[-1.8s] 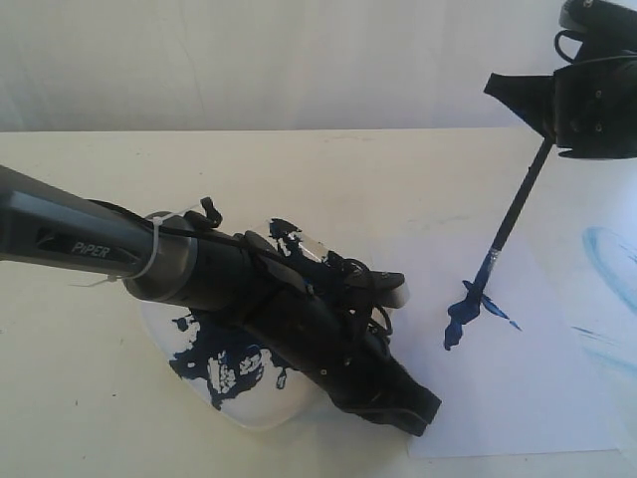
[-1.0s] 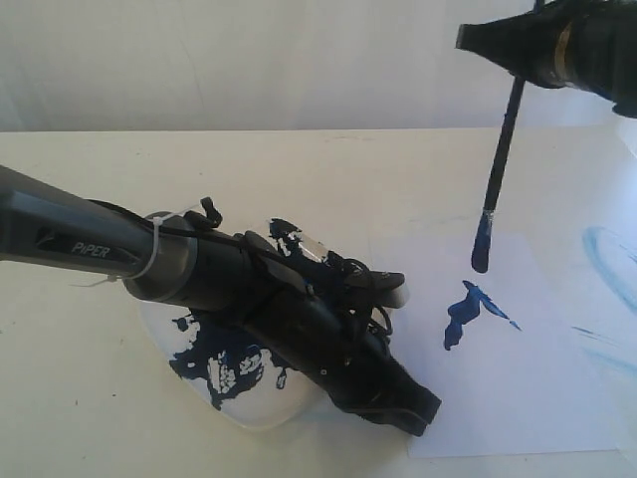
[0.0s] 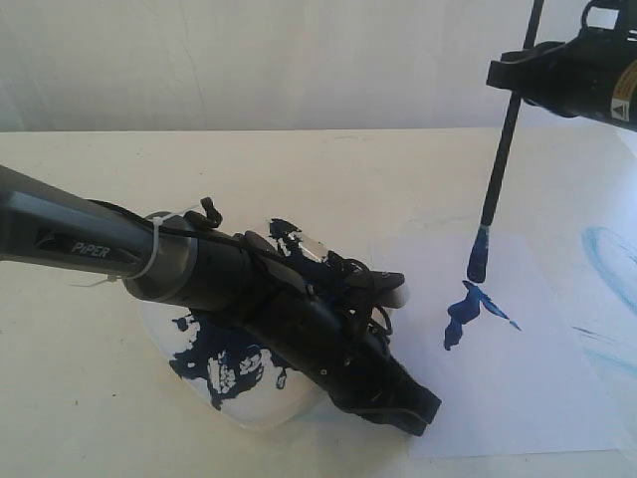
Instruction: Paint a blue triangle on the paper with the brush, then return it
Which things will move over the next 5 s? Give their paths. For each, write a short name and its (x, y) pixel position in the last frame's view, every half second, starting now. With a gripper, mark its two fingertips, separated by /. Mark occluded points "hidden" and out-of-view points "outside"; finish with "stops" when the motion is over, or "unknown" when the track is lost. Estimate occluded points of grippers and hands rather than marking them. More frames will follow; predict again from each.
black paintbrush: (506, 142) (505, 161) (515, 168) (523, 175) (532, 179) (545, 183) (553, 196) (567, 204) (578, 200) (567, 156) (536, 111)
robot's right gripper: (500, 62)/(509, 62) (499, 86)/(507, 87) (505, 95)/(514, 96) (516, 104)/(525, 105) (527, 106)/(536, 108) (544, 108)/(553, 109) (549, 125)/(559, 126) (567, 126)/(578, 128) (578, 128)/(589, 130) (567, 48)/(577, 50) outside

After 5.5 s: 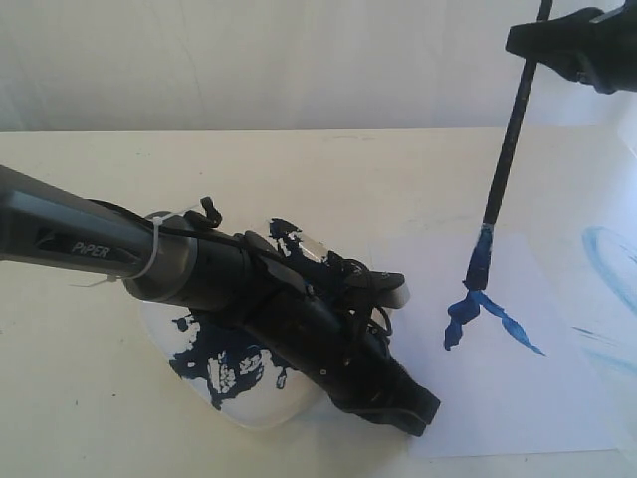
black paintbrush: (512, 137) (520, 158) (473, 183) (458, 189) (461, 194) (467, 201) (470, 204) (481, 210) (496, 214) (508, 218) (523, 219)
robot's right gripper: (505, 40)/(510, 42) (503, 80)/(511, 80) (454, 110)/(462, 109) (437, 117)/(445, 115) (440, 122)/(448, 120) (443, 128)/(452, 126) (446, 131)/(455, 129) (455, 138)/(463, 136) (464, 144)/(473, 142) (483, 147)/(492, 145) (489, 150)/(498, 147)

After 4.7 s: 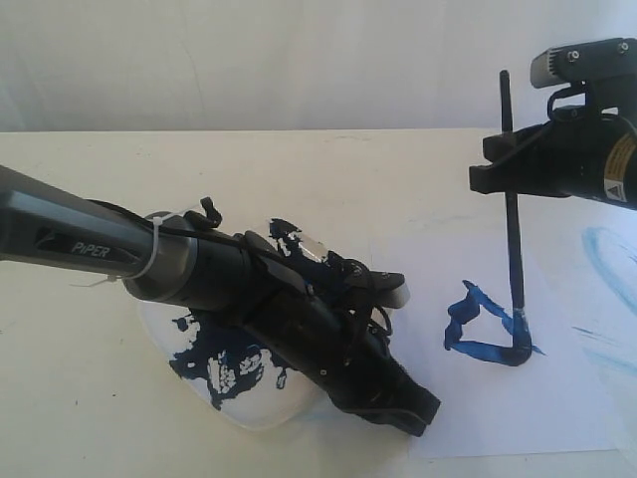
black paintbrush: (513, 219) (530, 219) (536, 211) (524, 179) (512, 154) (513, 175) (518, 182) (532, 192) (544, 201) (556, 210) (557, 187)
robot's right gripper: (483, 148)/(493, 145) (496, 145)/(506, 142) (505, 140)/(515, 137) (500, 120)/(510, 118) (494, 89)/(503, 88) (500, 107)/(509, 106) (504, 117)/(514, 117) (517, 125)/(527, 124) (530, 131)/(540, 131) (542, 138)/(552, 138) (550, 125)/(561, 124)

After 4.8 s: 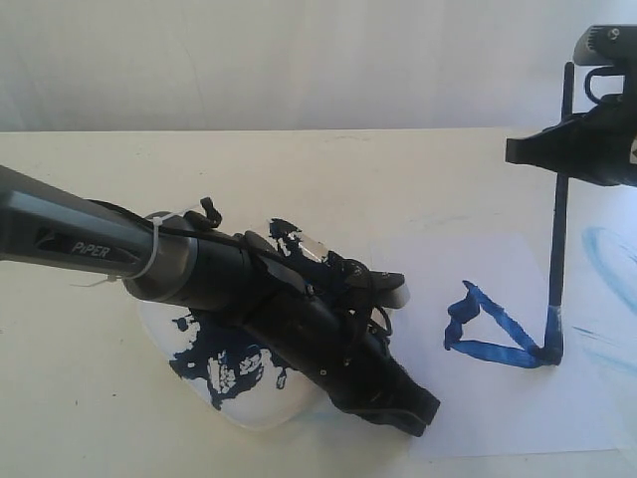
black paintbrush: (560, 214) (551, 147) (503, 149) (494, 158) (486, 168) (480, 178) (473, 188) (463, 195) (474, 201) (527, 178) (570, 129)
robot's left gripper: (437, 402)/(440, 404) (437, 402)/(440, 404) (437, 402)/(440, 404) (437, 402)/(440, 404) (437, 402)/(440, 404) (437, 402)/(440, 404) (437, 402)/(440, 404) (437, 402)/(440, 404) (437, 402)/(440, 404) (437, 402)/(440, 404) (465, 290)/(469, 291)
robot's right gripper: (544, 139)/(555, 139) (539, 77)/(550, 76) (494, 82)/(503, 81) (486, 91)/(496, 91) (474, 102)/(483, 101) (470, 113)/(479, 113) (457, 127)/(466, 127) (446, 131)/(454, 132) (459, 135)/(468, 135) (501, 108)/(511, 108) (572, 20)/(584, 19)

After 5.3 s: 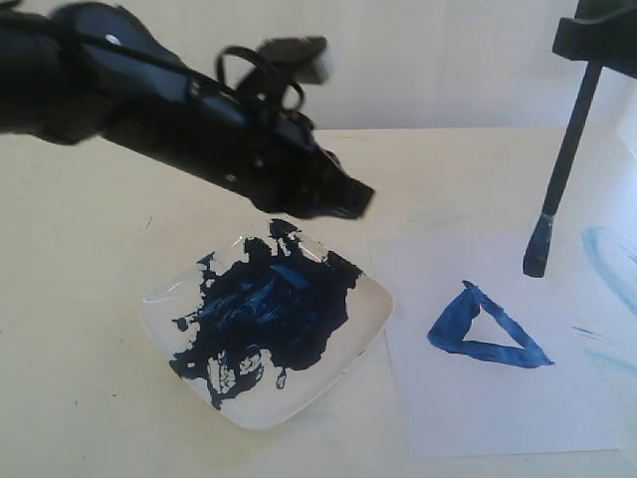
black paintbrush: (578, 117) (477, 123) (369, 129) (331, 178) (318, 214) (316, 225) (314, 243) (314, 253) stops
robot's left gripper: (381, 149)/(384, 150) (147, 85)/(151, 85) outside outside outside outside outside outside outside outside outside
robot's right gripper: (580, 1)/(593, 0) outside (388, 28)/(394, 34) (356, 126)/(361, 132) (345, 165)/(349, 172) (345, 169)/(349, 176) (339, 188)/(343, 195) (345, 196)/(349, 202) (345, 211)/(348, 218) (342, 205)/(351, 224) (363, 148)/(376, 182)

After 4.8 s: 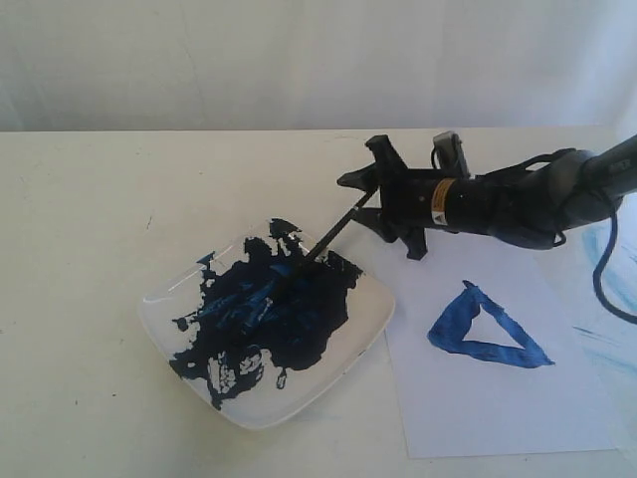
robot's left gripper: outside outside outside (5, 186)/(9, 187) outside outside outside outside stops
robot's right gripper: (337, 177)/(350, 212) (442, 147)/(443, 149) outside outside outside outside outside outside outside outside outside

